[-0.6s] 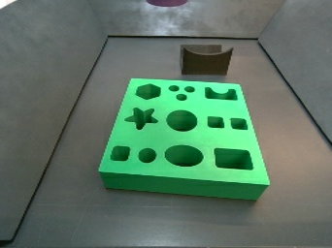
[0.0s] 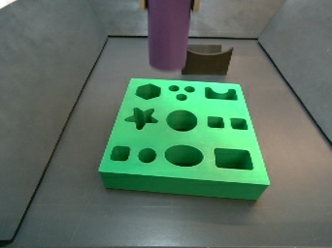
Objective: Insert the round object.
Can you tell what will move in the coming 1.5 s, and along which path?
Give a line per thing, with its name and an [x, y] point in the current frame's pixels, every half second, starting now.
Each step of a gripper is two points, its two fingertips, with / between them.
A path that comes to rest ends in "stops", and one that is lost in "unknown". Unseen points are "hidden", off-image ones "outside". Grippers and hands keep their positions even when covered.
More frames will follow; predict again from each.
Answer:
purple cylinder: [169, 30] [174, 61] [181, 83] [187, 96]
robot gripper: [144, 9]/[195, 11] [151, 55]/[197, 60] [161, 78]/[202, 82] [169, 92]/[207, 96]

